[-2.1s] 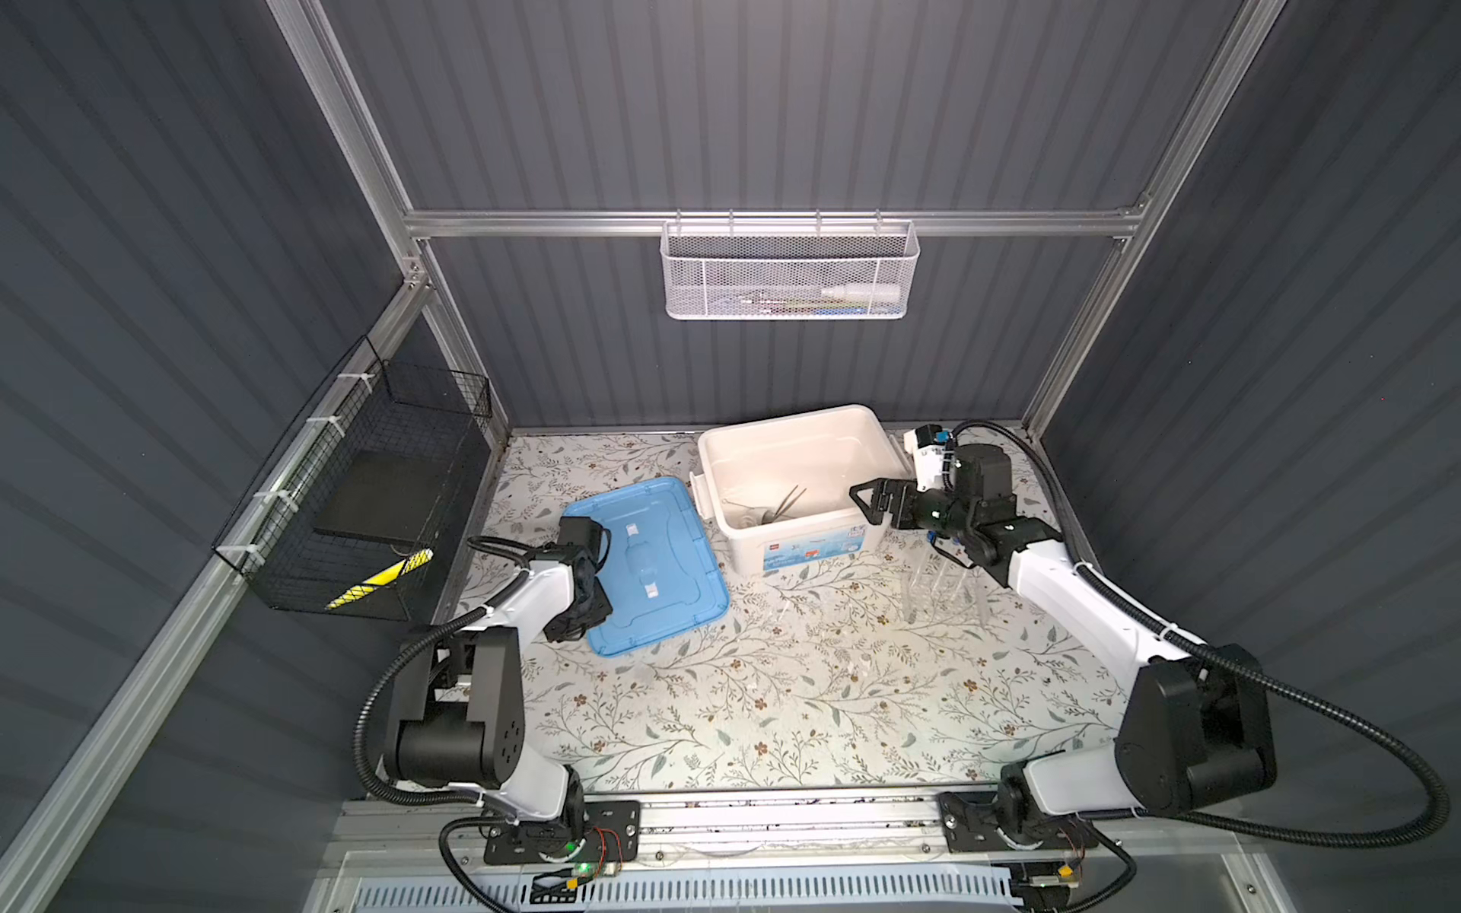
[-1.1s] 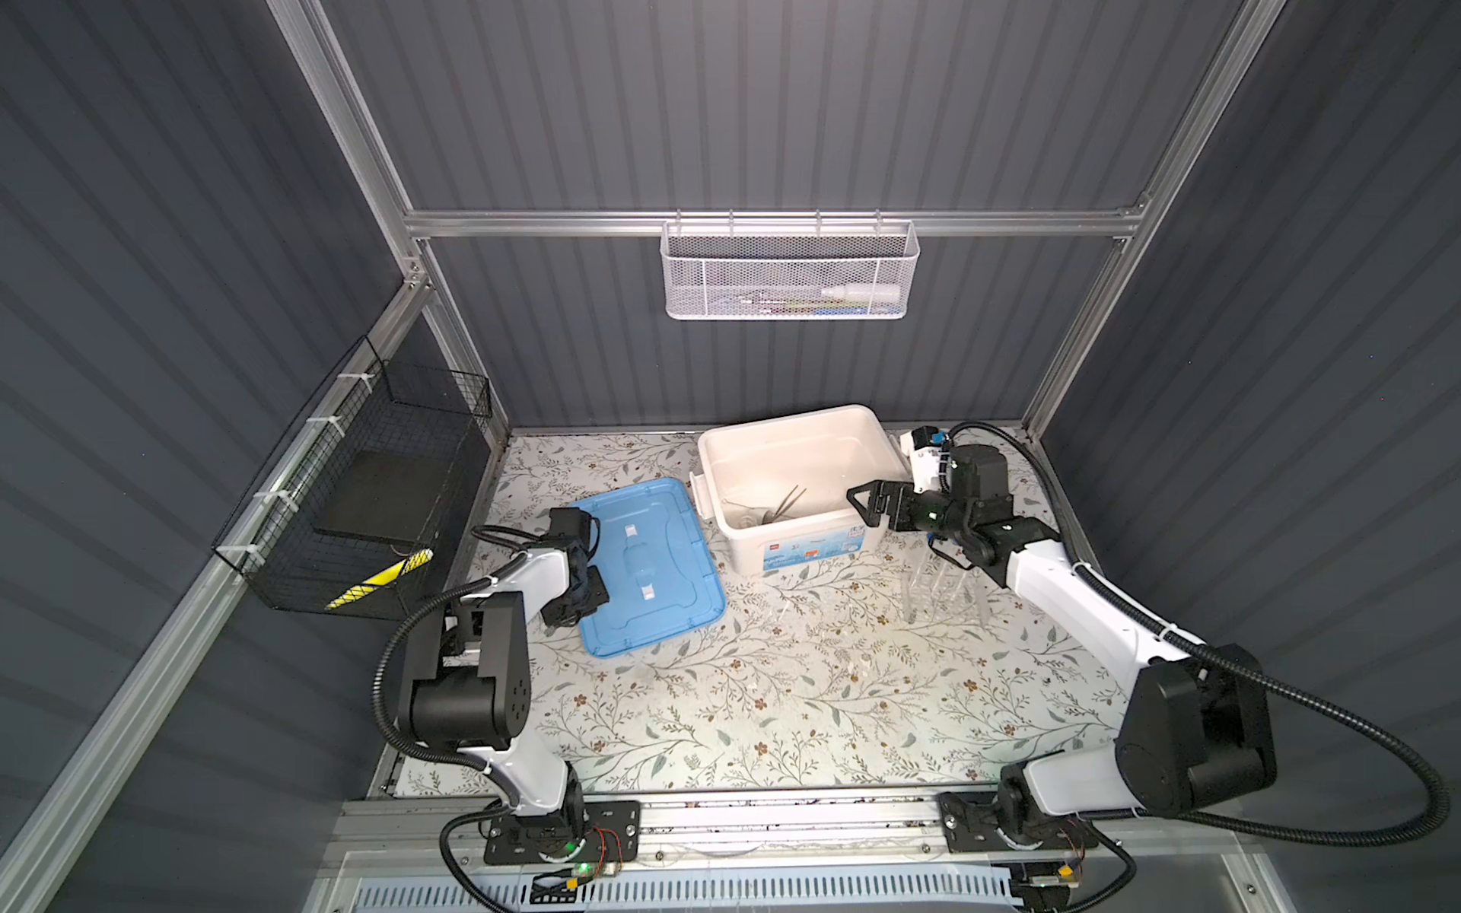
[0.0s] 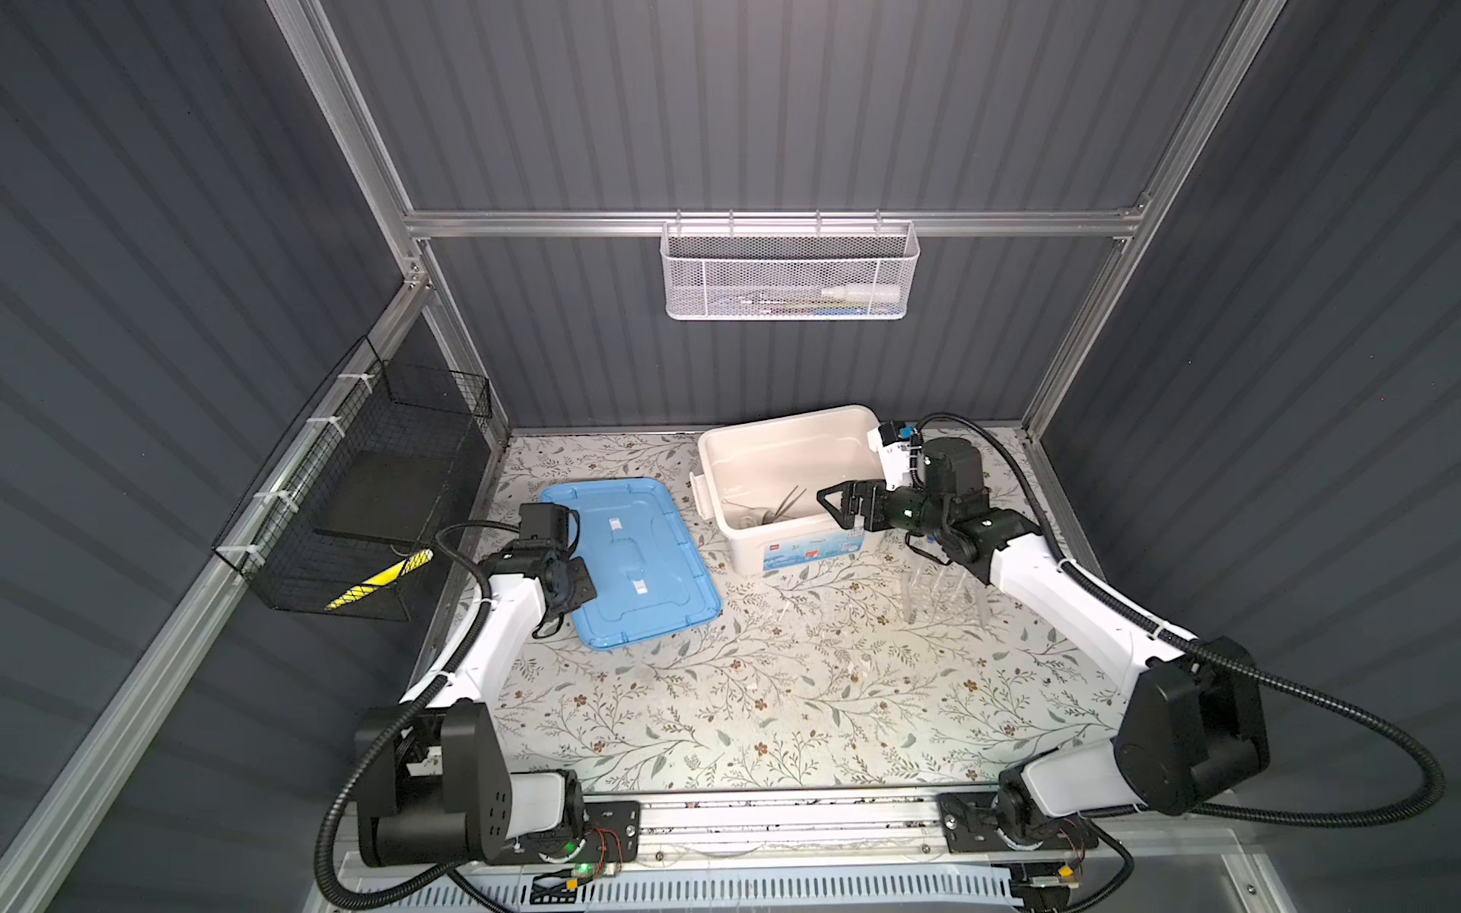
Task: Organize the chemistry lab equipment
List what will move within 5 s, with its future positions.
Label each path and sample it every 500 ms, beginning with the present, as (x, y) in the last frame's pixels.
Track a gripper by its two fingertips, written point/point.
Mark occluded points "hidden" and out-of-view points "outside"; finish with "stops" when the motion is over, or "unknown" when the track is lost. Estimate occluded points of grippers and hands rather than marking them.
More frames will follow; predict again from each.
blue plastic lid: (630, 559) (623, 543) (614, 511) (610, 491) (644, 468) (688, 461) (720, 459) (733, 450) (745, 438) (785, 405) (817, 379)
left gripper: (591, 587)/(587, 600) (584, 575)/(580, 589) (575, 550)/(571, 564) (568, 539)/(564, 552) (591, 518)/(589, 532) (629, 507)/(626, 519) (656, 500)/(653, 511) (669, 498)/(667, 510) (684, 486)/(682, 501) (703, 425)/(700, 453) (721, 367)/(708, 404)
right gripper: (817, 495)/(845, 527) (815, 493)/(842, 525) (808, 491)/(836, 523) (801, 484)/(829, 516) (788, 479)/(817, 509) (776, 476)/(806, 501) (771, 473)/(803, 494) (779, 466)/(813, 489) (795, 457)/(829, 480) (835, 436)/(863, 469) (868, 425)/(879, 466)

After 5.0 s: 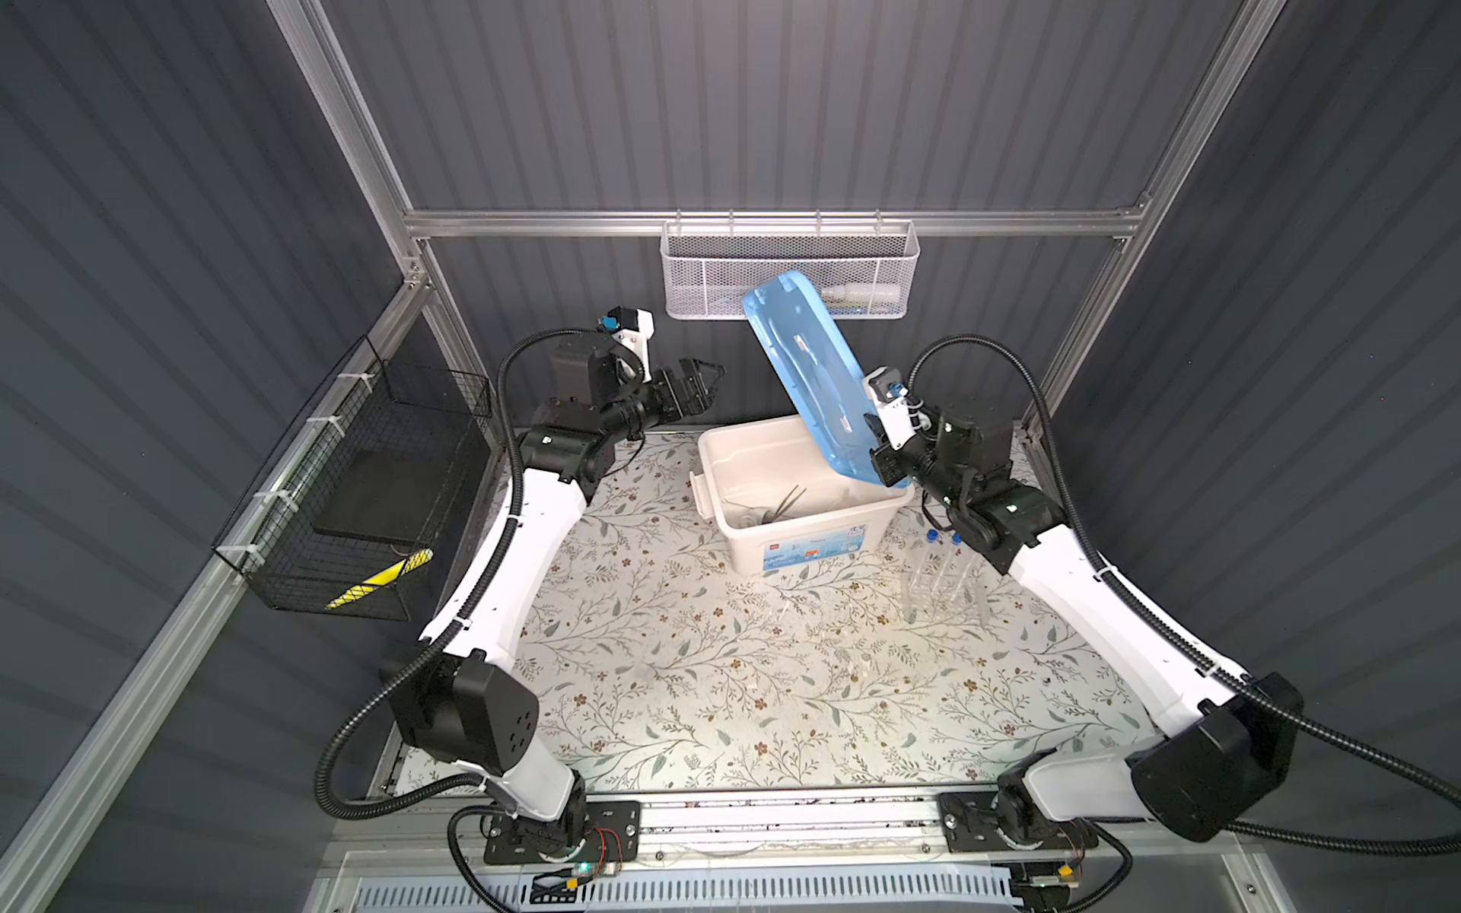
blue plastic lid: (817, 379) (793, 407) (787, 420) (786, 435) (783, 443) (783, 444) (790, 436) stops
left gripper: (721, 367)/(708, 404) (708, 351)/(692, 388) (723, 393)/(696, 432) (721, 423)/(689, 460) (717, 441)/(685, 475) (719, 450)/(688, 484) (730, 445)/(701, 484) (748, 441)/(716, 488) (742, 449)/(713, 497) stops
right gripper: (868, 425)/(879, 466) (820, 441)/(834, 456) (823, 452)/(828, 473) (824, 466)/(821, 494) (828, 474)/(820, 508) (830, 479)/(825, 517) (829, 477)/(838, 520) (854, 468)/(857, 514) (860, 466)/(861, 514) (878, 474)/(871, 509) (904, 475)/(915, 509)

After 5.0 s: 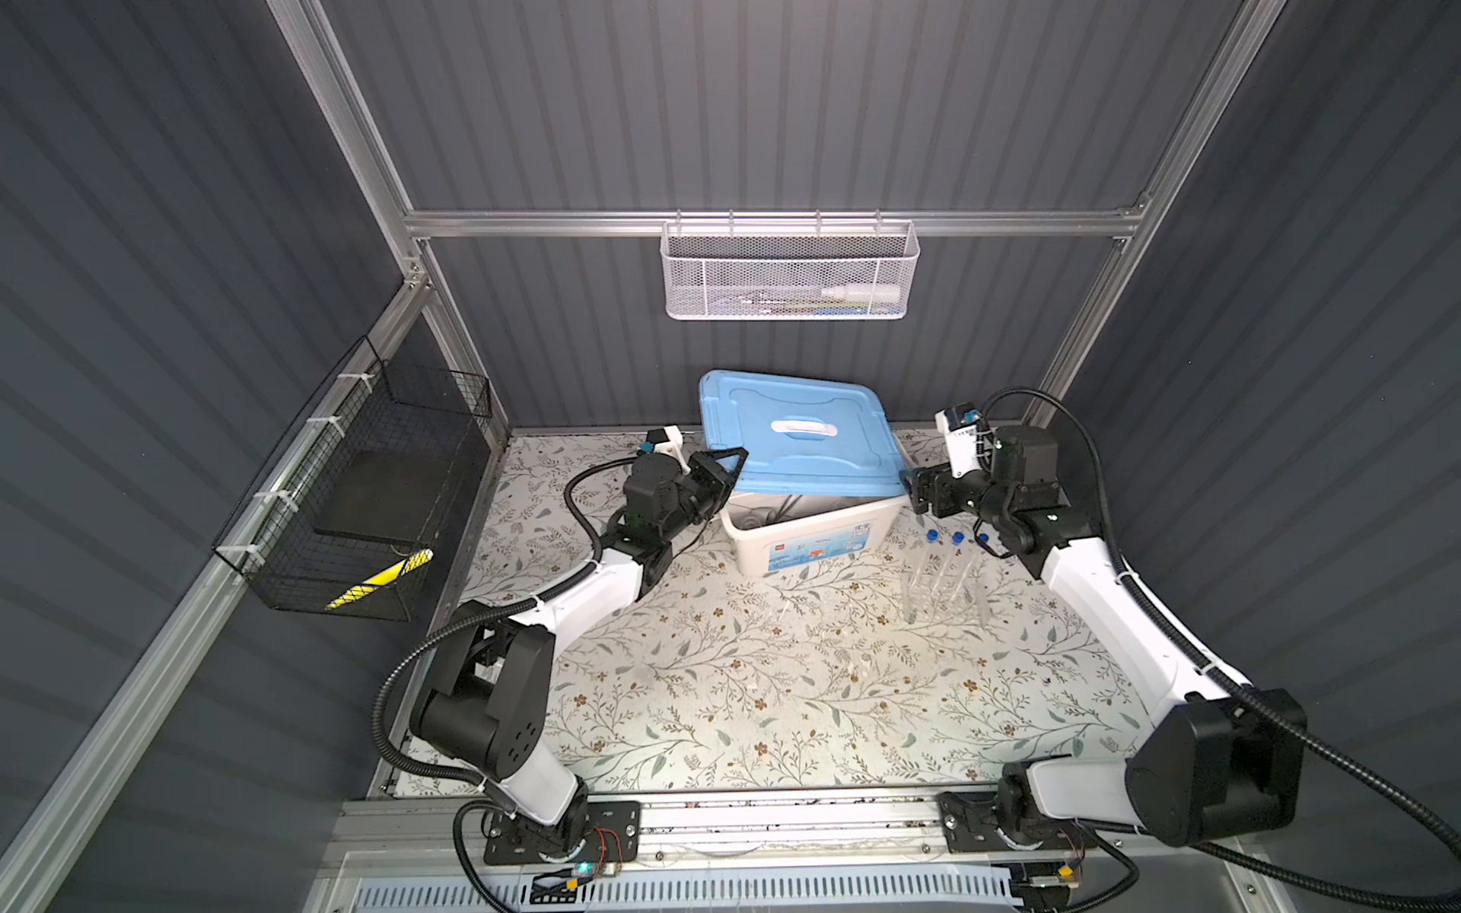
blue plastic lid: (801, 434) (804, 436) (804, 445) (808, 453) stops
left gripper: (746, 450)/(719, 502) (751, 454)/(724, 504) (749, 466)/(724, 516) (755, 474)/(730, 522) (755, 478)/(731, 526) (755, 489)/(732, 533) (751, 504)/(731, 542) (743, 518)/(727, 551) (737, 512)/(723, 543) (732, 495)/(720, 522) (720, 479)/(710, 503)
right gripper: (904, 475)/(915, 509) (904, 475)/(920, 502) (893, 475)/(913, 500) (891, 476)/(915, 502) (890, 473)/(917, 497) (888, 469)/(916, 490) (886, 469)/(915, 489) (888, 470)/(915, 490) (877, 475)/(904, 496) (869, 480)/(895, 501) (883, 469)/(905, 492)

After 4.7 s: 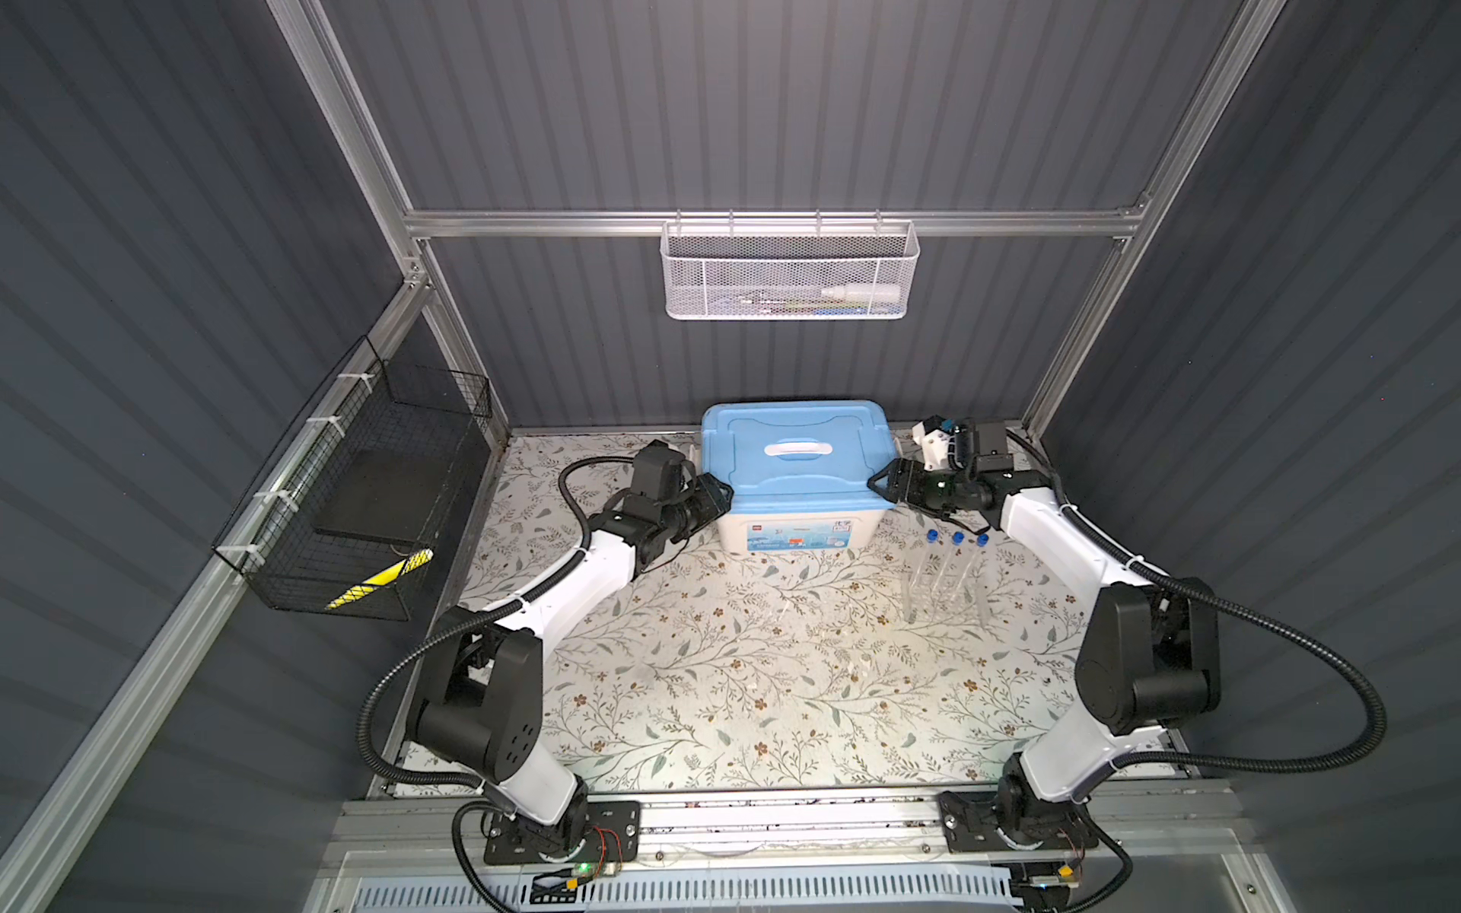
left gripper: (730, 488)/(719, 514) (715, 475)/(705, 498) (710, 468)/(692, 491) (714, 459)/(692, 485) (719, 450)/(693, 479) (723, 441)/(694, 473) (740, 429)/(710, 461) (744, 433)/(714, 461) (731, 435)/(705, 462) stops
right gripper: (868, 482)/(893, 502) (890, 463)/(911, 486) (886, 461)/(911, 482) (883, 458)/(909, 479) (880, 455)/(908, 477) (877, 452)/(906, 475) (874, 450)/(904, 472) stops

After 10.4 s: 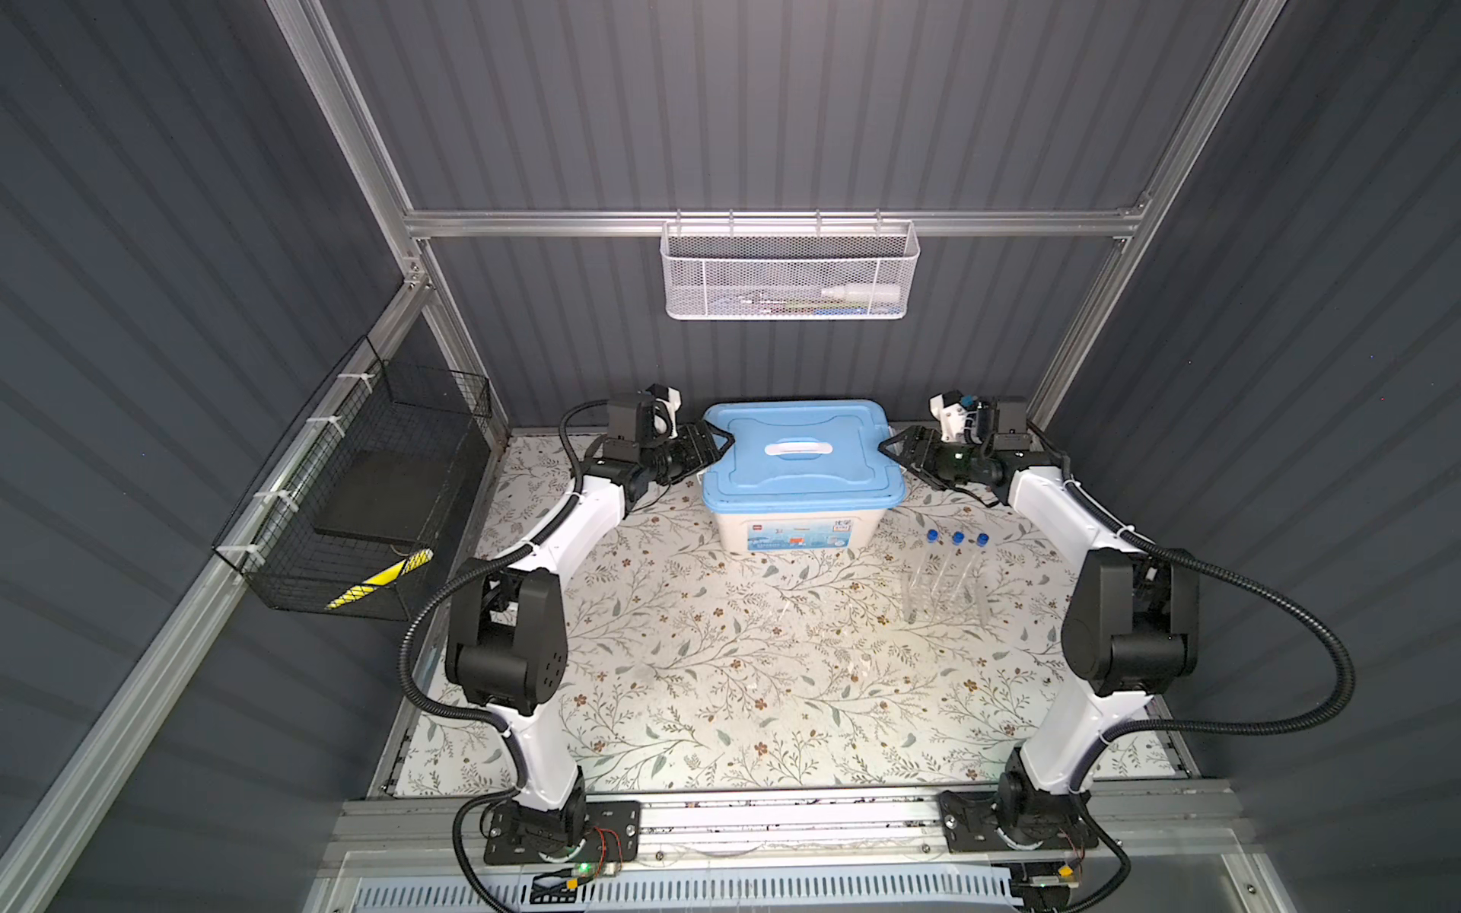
left gripper: (733, 436)/(710, 463) (733, 434)/(710, 461) (736, 429)/(713, 458) (740, 427)/(717, 456) (736, 427)/(716, 457) (692, 442)/(692, 477) (649, 490)/(658, 525) (640, 510)/(649, 544) stops
right gripper: (879, 445)/(906, 468) (875, 443)/(902, 464) (874, 441)/(901, 461) (872, 441)/(899, 461) (877, 442)/(903, 464) (936, 453)/(944, 482) (988, 493)/(980, 525) (999, 506)/(988, 536) (996, 520)/(981, 545) (999, 539)/(989, 562) (977, 573)/(993, 612)

